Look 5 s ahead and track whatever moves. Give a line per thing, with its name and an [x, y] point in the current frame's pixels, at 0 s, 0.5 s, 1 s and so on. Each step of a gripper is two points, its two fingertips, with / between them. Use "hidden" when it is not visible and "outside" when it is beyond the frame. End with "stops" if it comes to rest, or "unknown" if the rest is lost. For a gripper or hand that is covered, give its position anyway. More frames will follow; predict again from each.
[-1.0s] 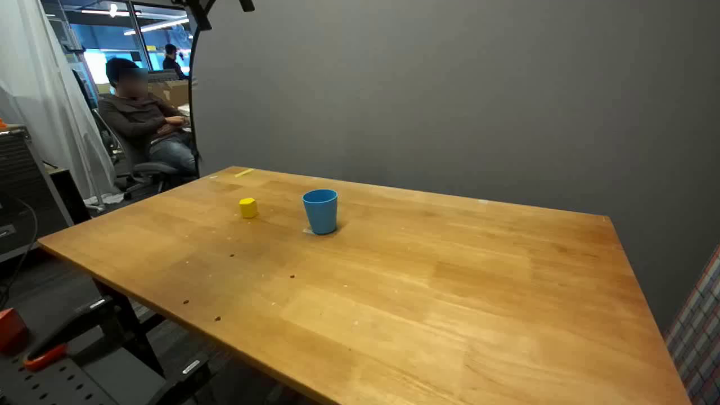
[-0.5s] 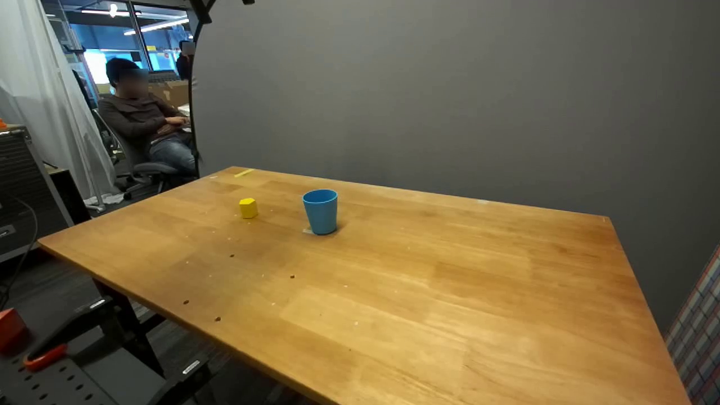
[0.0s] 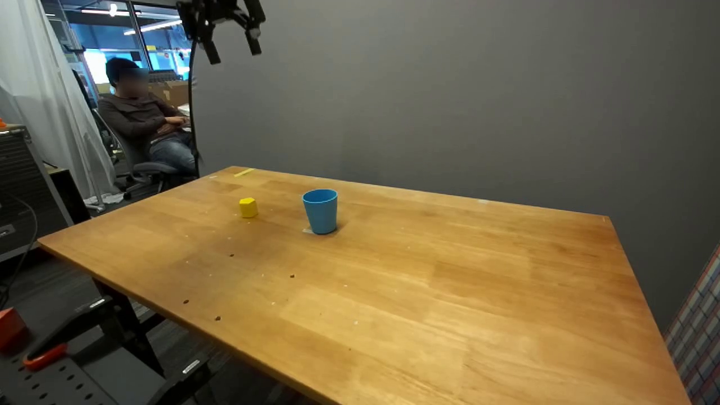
yellow block: [248, 208] [248, 208] [248, 208] [248, 208] [249, 208] [259, 200] [289, 162] [315, 150] [318, 173] hidden hidden
gripper: [257, 55]/[220, 64] [250, 145]/[216, 141] [249, 184]/[218, 180] [256, 203]/[226, 202] [261, 207]/[234, 209] [262, 206]/[249, 207] [293, 159]/[282, 161] [320, 145]/[311, 148] [321, 174]/[313, 176] [318, 188]/[308, 188] [322, 147]/[304, 151]

